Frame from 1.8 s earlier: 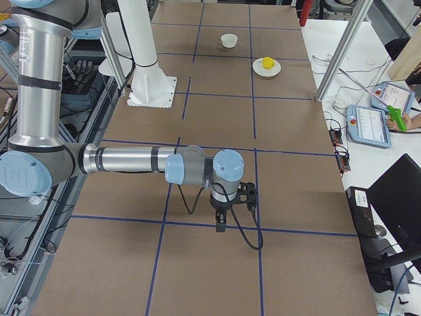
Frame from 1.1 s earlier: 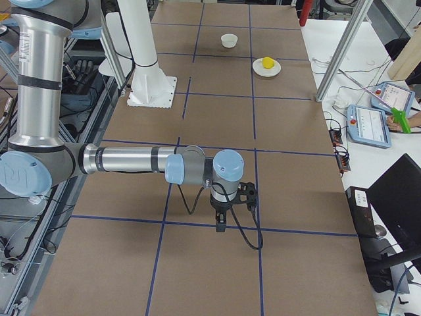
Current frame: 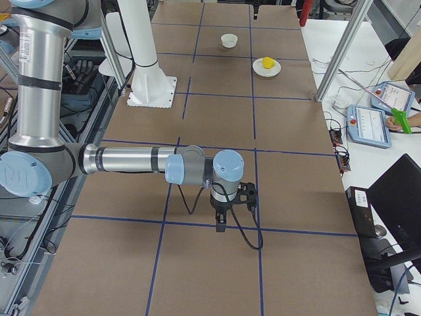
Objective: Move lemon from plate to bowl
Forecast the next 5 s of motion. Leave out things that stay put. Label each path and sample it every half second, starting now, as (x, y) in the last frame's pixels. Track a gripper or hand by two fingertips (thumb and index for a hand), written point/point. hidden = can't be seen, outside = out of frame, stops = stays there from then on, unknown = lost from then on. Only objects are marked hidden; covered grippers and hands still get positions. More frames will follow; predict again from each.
yellow lemon: (268, 63) (268, 63) (268, 63) (268, 63) (268, 63) (268, 63) (269, 63) (269, 63) (269, 62) (267, 53) (264, 44)
right gripper: (255, 19)/(256, 15) (258, 31)/(259, 27) (261, 43)/(262, 38) (264, 54)/(265, 49) (267, 59)/(267, 54) (269, 64)/(270, 59) (269, 66)/(270, 61) (269, 67)/(269, 62) (268, 67)/(269, 63) (266, 58)/(267, 54) (264, 49)/(264, 45)

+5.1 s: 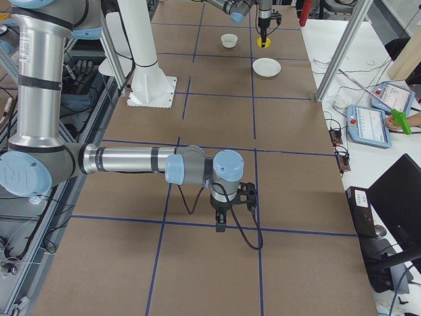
yellow lemon: (264, 43) (247, 33) (233, 33) (229, 35) (229, 37) stops
green-handled reacher tool: (381, 101) (380, 106) (380, 110) stops
right gripper: (263, 47)/(264, 43) (246, 38)/(246, 34) (232, 37)/(231, 33) (227, 38)/(227, 34) (226, 38)/(226, 34) (226, 38)/(225, 34) outside outside outside outside outside
human hand: (395, 117)/(385, 122) (394, 119)/(388, 128) (394, 121)/(389, 130) stops

